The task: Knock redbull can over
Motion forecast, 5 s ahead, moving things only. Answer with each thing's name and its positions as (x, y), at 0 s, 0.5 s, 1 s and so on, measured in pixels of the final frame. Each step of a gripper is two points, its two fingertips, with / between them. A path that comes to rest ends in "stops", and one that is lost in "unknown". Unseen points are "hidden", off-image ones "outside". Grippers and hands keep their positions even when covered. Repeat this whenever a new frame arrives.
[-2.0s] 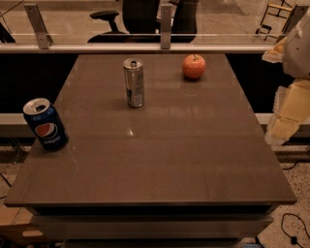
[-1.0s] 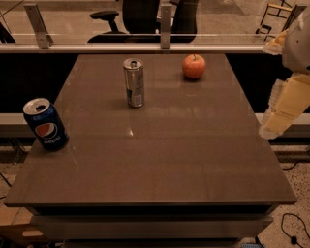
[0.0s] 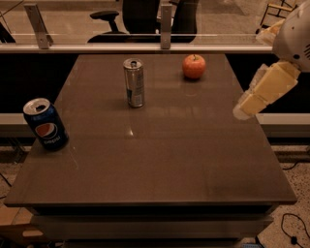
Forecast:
robot gripper: (238, 114)/(258, 38) (226, 106)/(255, 39) (216, 99)/(250, 39) (204, 96)/(238, 41) (192, 97)/(223, 45) (185, 100)/(215, 50) (182, 102)/(212, 51) (174, 106)/(205, 57) (162, 109)/(194, 62) (152, 109)/(185, 66) (145, 108)/(177, 67)

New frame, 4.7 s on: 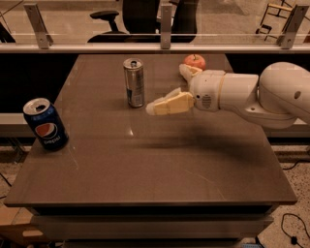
robot gripper: (149, 109)/(182, 68) (143, 108)/(175, 67) (137, 106)/(169, 65) (130, 106)/(162, 66) (122, 106)/(153, 65) (116, 103)/(146, 63) (115, 99)/(142, 65) (117, 89)/(134, 72) (118, 86)/(131, 73) (118, 86)/(131, 72) (122, 83)/(135, 71)

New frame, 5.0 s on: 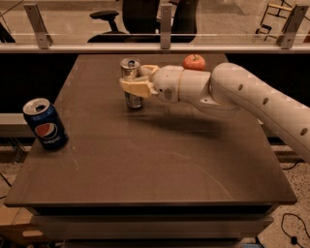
silver Red Bull can: (133, 83) (137, 81) (142, 79) (151, 76) (155, 75) (158, 73) (159, 75) (162, 80) (170, 88) (175, 91) (177, 96)
robot gripper: (122, 83)/(135, 71) (126, 81)/(139, 69) (130, 78)/(143, 66) (138, 76)/(149, 64) (141, 75)/(152, 63) (143, 75)/(154, 63) (145, 78)/(154, 65) (148, 84)/(157, 69) (156, 92)/(164, 77) (161, 95)/(168, 81) (163, 101)/(170, 86)

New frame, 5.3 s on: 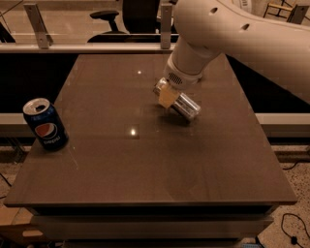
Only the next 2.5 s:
silver Red Bull can: (177, 99) (178, 101) (179, 103) (180, 105) (179, 105) (180, 108)
robot gripper: (163, 105)/(170, 89) (164, 107)/(171, 92) (165, 110)/(172, 94) (166, 112)/(173, 96) (166, 112)/(172, 96) (157, 122)/(179, 91)

